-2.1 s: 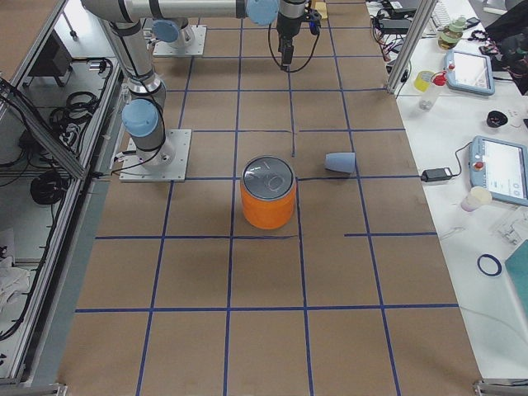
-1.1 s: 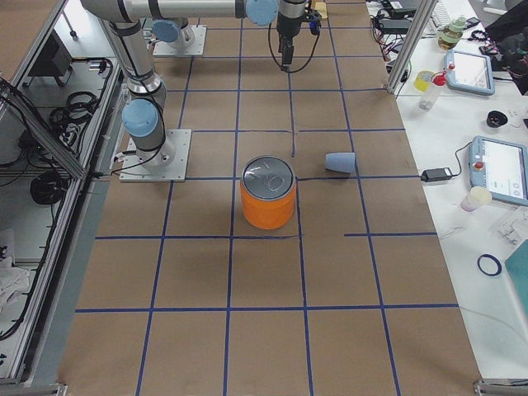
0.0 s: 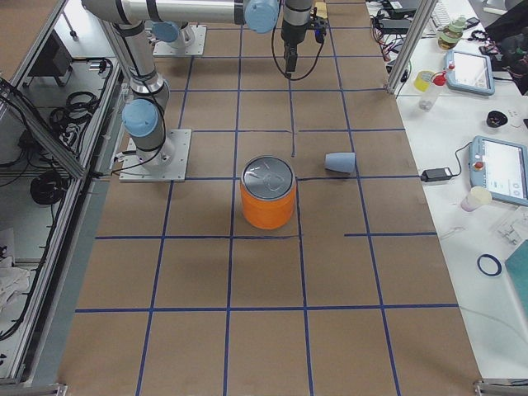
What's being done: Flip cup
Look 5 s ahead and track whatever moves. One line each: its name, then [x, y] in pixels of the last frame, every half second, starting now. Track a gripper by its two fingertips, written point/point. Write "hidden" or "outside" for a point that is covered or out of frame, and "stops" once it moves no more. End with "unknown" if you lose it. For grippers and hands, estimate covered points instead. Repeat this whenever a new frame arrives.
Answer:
light blue cup: [340, 163] [340, 163] [340, 163] [340, 163] [340, 163] [340, 163] [342, 159] [344, 154] [337, 126] [328, 93] [316, 73]
robot's right gripper: [287, 60]/[288, 77] [300, 81]/[297, 99] [321, 111]/[319, 129] [331, 136]/[329, 153] [334, 150]/[332, 167] [339, 153]/[337, 170] [339, 155]/[337, 171] [342, 152]/[341, 166] [340, 119]/[346, 131] [325, 85]/[339, 91] [310, 73]/[326, 72]

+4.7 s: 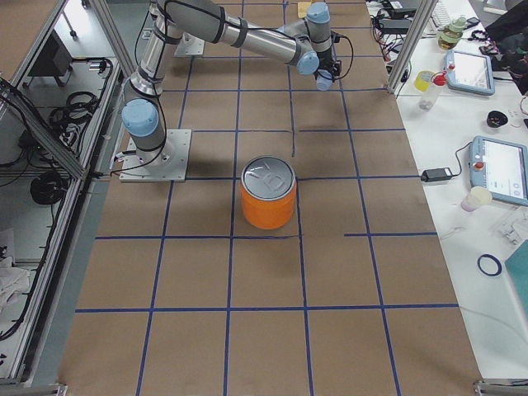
light blue cup: [324, 80] [311, 68] [304, 68] stops
robot's left gripper: outside outside outside outside outside outside outside outside/[290, 3] [297, 27]/[298, 30] [302, 44]/[304, 44] [302, 53]/[305, 52]
robot's right gripper: [319, 80]/[334, 82] [304, 69]/[319, 68] [297, 71]/[312, 70] [296, 71]/[311, 70] [295, 71]/[312, 70] [297, 64]/[315, 64] [304, 57]/[321, 63] [307, 71]/[317, 86] [291, 63]/[295, 79] [289, 63]/[291, 79] [293, 65]/[295, 81]

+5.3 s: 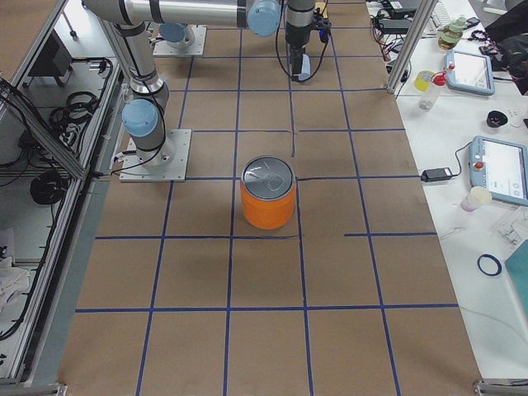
light blue cup: [303, 68] [304, 67] [305, 66] [307, 59] [311, 47] [314, 38] stops
robot's left gripper: [302, 56]/[305, 54] [303, 60]/[307, 57] [307, 60]/[308, 58] [310, 54]/[310, 53] [319, 38]/[320, 38] [319, 29]/[319, 30] [321, 27]/[320, 28] [319, 31]/[319, 32] [320, 23]/[320, 29] [312, 7]/[311, 18] outside

